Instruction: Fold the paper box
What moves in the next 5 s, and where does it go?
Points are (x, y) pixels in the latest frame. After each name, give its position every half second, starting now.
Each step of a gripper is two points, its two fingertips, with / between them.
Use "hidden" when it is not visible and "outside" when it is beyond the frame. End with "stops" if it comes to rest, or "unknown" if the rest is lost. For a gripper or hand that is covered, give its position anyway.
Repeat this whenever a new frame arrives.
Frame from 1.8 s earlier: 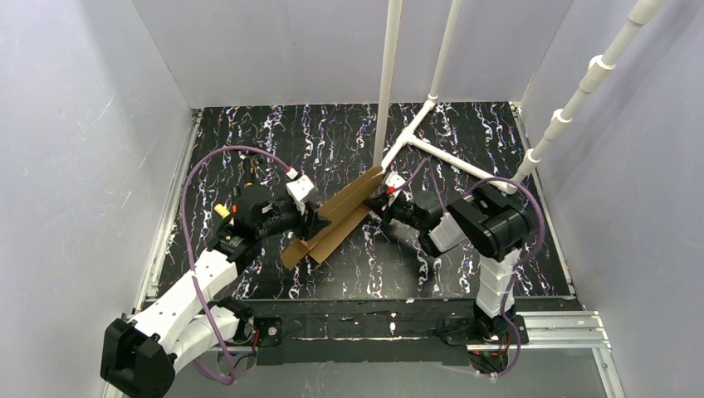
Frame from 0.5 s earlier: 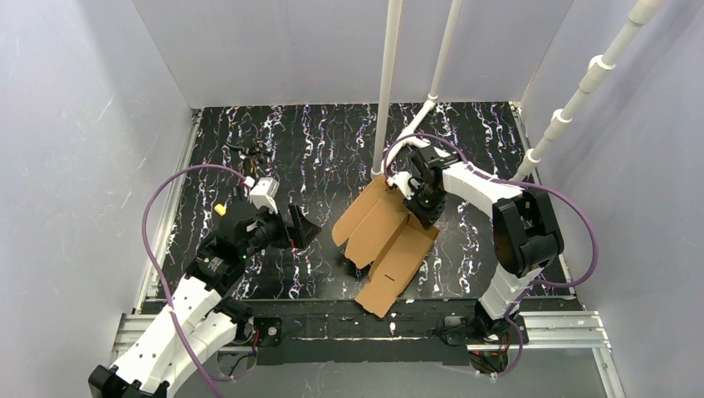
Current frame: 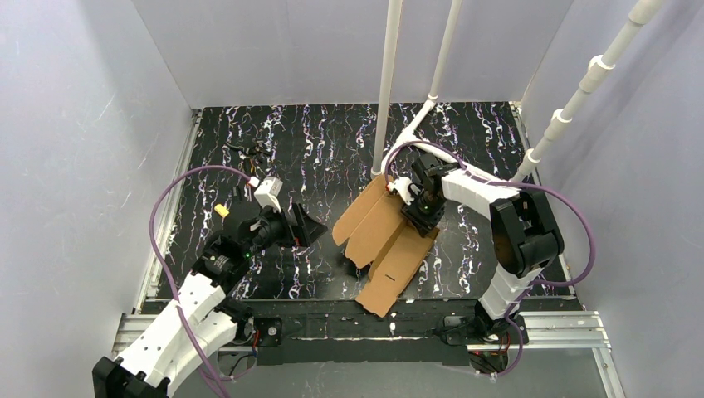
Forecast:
brown cardboard box: (387, 240) (386, 234) (385, 229) (382, 220) (379, 211) stops
robot's left gripper: (303, 225)/(327, 226) (306, 225)/(329, 226) (309, 227)/(332, 226) (311, 229)/(333, 227) (312, 232)/(335, 229) (311, 236)/(333, 227) (305, 246)/(324, 240) (322, 238)/(325, 237) (326, 228)/(327, 228) (326, 229)/(327, 229) (337, 228)/(338, 228)
robot's right gripper: (422, 235)/(427, 229) (424, 226)/(424, 226) (420, 222)/(425, 218) (423, 211)/(423, 211) (419, 218)/(423, 215) (415, 219)/(423, 216) (417, 212)/(431, 189) (394, 264)/(382, 245) (391, 261)/(383, 246) (391, 261)/(385, 248) (387, 258)/(385, 253)

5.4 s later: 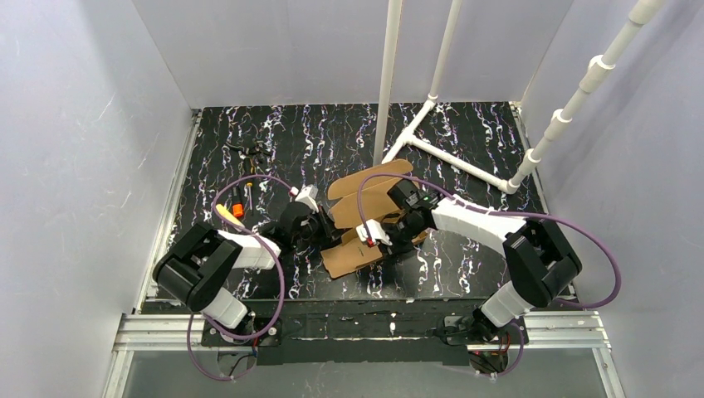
robot's left gripper: (343, 230)/(343, 230) (343, 231)/(344, 231) (343, 234)/(343, 234) (346, 236)/(346, 236) (343, 239)/(343, 239) (343, 238)/(344, 237) (350, 235)/(351, 234) (352, 231)/(353, 230) (356, 226)/(357, 225) (343, 219)/(344, 218) (327, 253)/(327, 253)
robot's right gripper: (383, 258)/(383, 257) (378, 258)/(378, 258) (383, 265)/(380, 258) (384, 263)/(384, 263) (379, 259)/(379, 259) (378, 258)/(378, 258) (375, 258)/(375, 258) (375, 257)/(375, 257) (374, 256)/(374, 256) (372, 252)/(372, 252) (370, 249)/(370, 249)

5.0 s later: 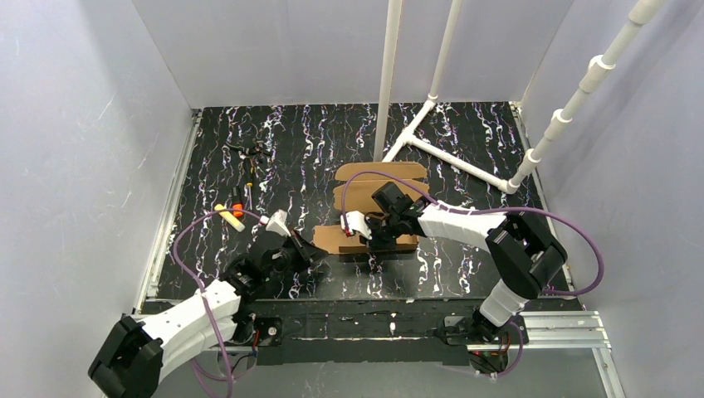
robot's left gripper: (326, 252)/(327, 252) (333, 256)/(333, 256) (345, 244)/(346, 244) (355, 244)/(355, 244) (355, 239)/(355, 239) (329, 225)/(330, 225) (334, 219)/(335, 219) (348, 222)/(349, 222) (319, 210)/(324, 208) (304, 250)/(318, 242) (317, 242)/(318, 241)

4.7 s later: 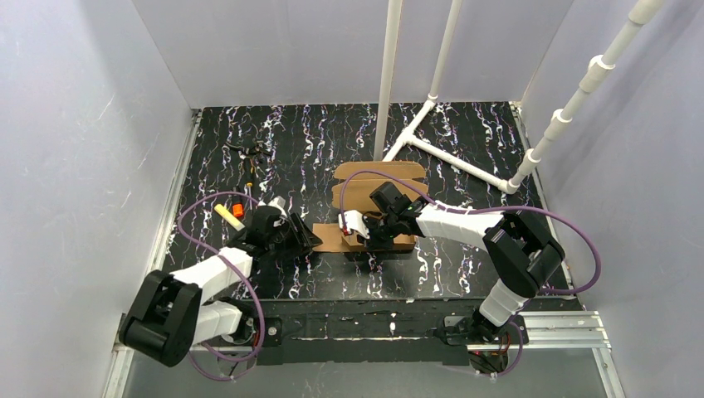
robot's left gripper: (309, 248)/(320, 241) (319, 239)/(319, 238) (329, 232)/(330, 232) (343, 233)/(347, 231) (334, 228)/(345, 222) (339, 227)/(344, 218) (340, 214)/(342, 206) (341, 213)/(342, 210) (342, 214)/(342, 214) (343, 223)/(343, 220) (345, 228)/(347, 222)

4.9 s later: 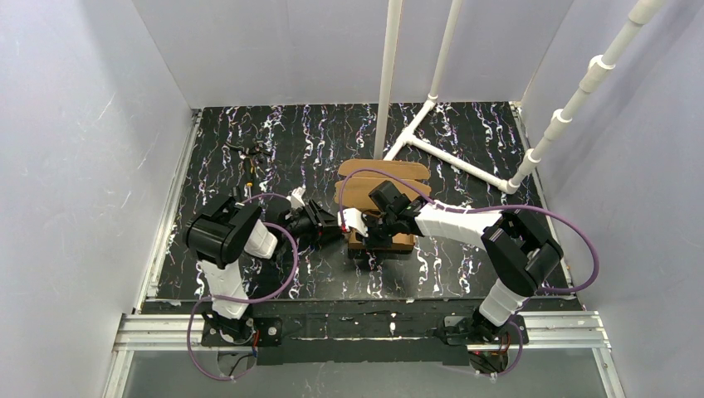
robot's left gripper: (345, 229)/(348, 222) (343, 230)/(348, 220) (347, 232)/(355, 223) (347, 232)/(357, 228) (346, 233)/(355, 231) (343, 234)/(351, 232) (342, 229)/(351, 229) (336, 228)/(337, 228) (326, 223)/(343, 225) stops
robot's right gripper: (366, 247)/(366, 247) (366, 247)/(366, 247) (366, 247)/(366, 247) (366, 247)/(366, 247) (368, 252)/(368, 248) (382, 257)/(379, 243) (391, 242)/(389, 228) stops

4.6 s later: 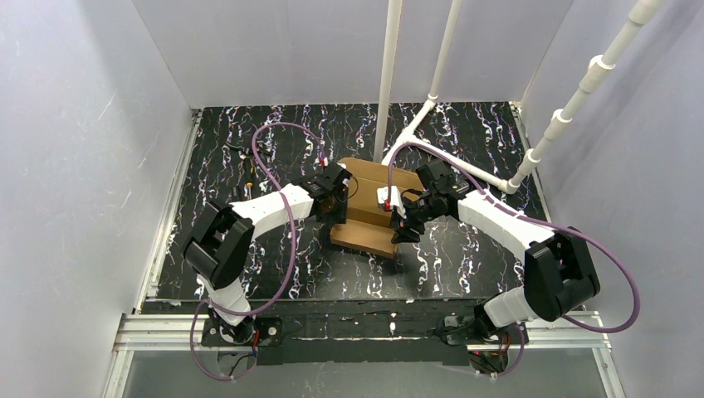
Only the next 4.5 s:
brown cardboard box: (372, 207) (368, 205) (364, 202) (364, 200) (367, 199) (367, 199) (365, 196) (361, 191) stops
robot's left gripper: (331, 220)/(340, 220) (329, 220)/(338, 221) (309, 232)/(314, 231) (325, 248)/(326, 248) (313, 229)/(322, 225) (324, 217)/(333, 212) (331, 217)/(337, 215) (332, 218)/(337, 216) (317, 214)/(333, 208) (249, 184)/(272, 173)
robot's right gripper: (391, 242)/(390, 227) (391, 242)/(390, 227) (381, 252)/(376, 235) (356, 262)/(351, 249) (353, 250)/(351, 243) (352, 249)/(351, 246) (354, 241)/(354, 238) (353, 232)/(354, 230) (361, 243)/(359, 232) (379, 238)/(377, 221)

